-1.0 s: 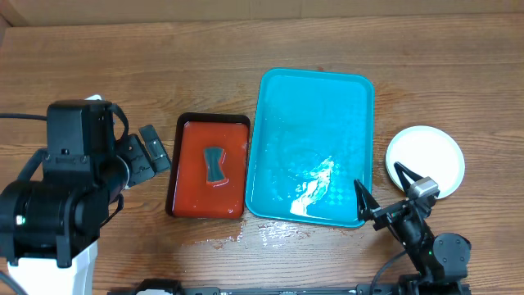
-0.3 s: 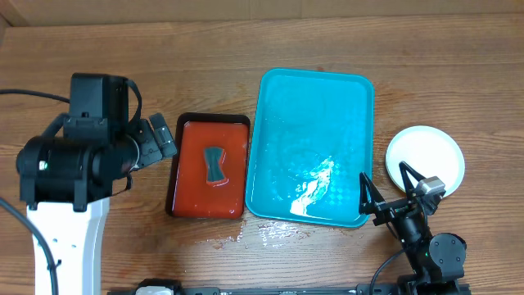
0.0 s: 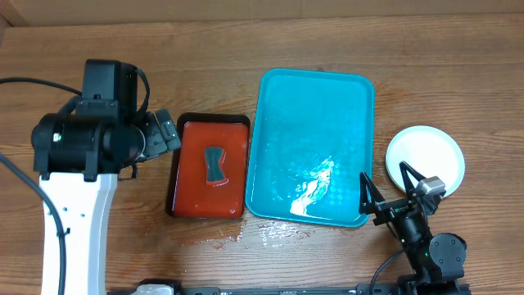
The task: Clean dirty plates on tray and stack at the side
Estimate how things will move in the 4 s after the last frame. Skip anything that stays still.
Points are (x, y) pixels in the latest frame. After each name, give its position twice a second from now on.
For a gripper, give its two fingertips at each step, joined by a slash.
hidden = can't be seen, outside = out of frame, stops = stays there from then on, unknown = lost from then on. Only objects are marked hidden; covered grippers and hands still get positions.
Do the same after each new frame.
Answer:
robot's left gripper: (119, 155)/(168, 135) (110, 139)/(161, 121) (135, 159)/(185, 160) (150, 167)/(195, 170) (154, 173)/(197, 174) stops

